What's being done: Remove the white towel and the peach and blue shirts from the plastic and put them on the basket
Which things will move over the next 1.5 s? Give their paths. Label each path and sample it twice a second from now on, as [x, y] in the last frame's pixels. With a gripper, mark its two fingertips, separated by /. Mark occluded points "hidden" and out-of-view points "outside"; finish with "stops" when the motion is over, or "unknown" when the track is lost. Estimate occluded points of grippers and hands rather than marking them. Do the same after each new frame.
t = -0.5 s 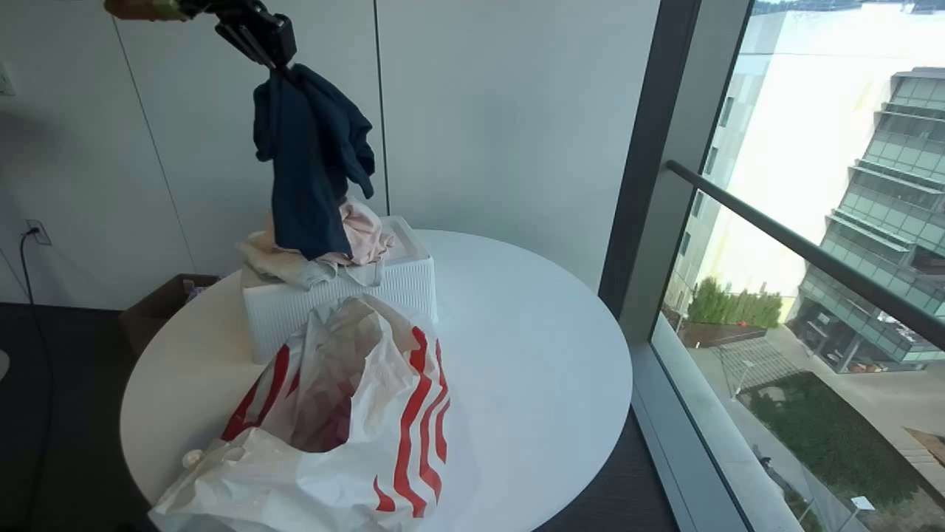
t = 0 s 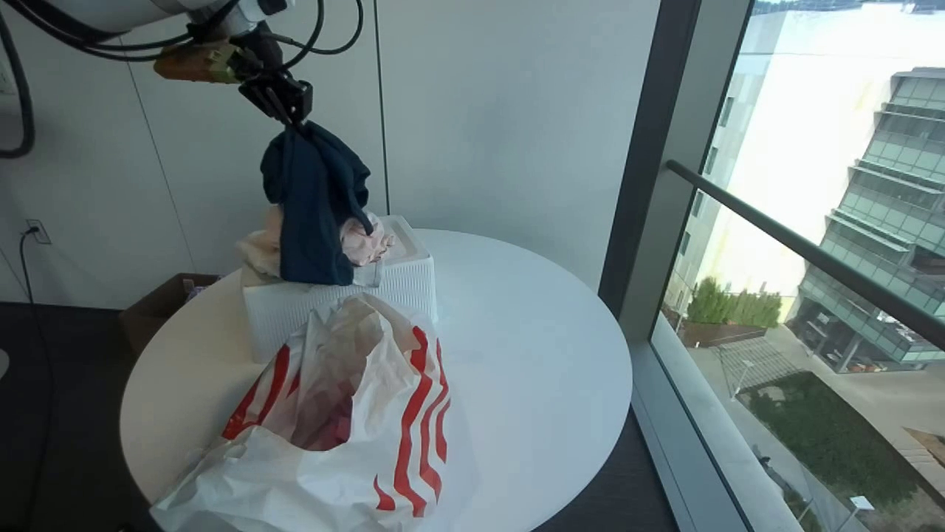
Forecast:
dark blue shirt: [313, 197] [316, 238] stops
gripper: [308, 139]/[303, 138] [310, 201]/[305, 201] [313, 232]/[302, 230] [296, 205]/[259, 199]

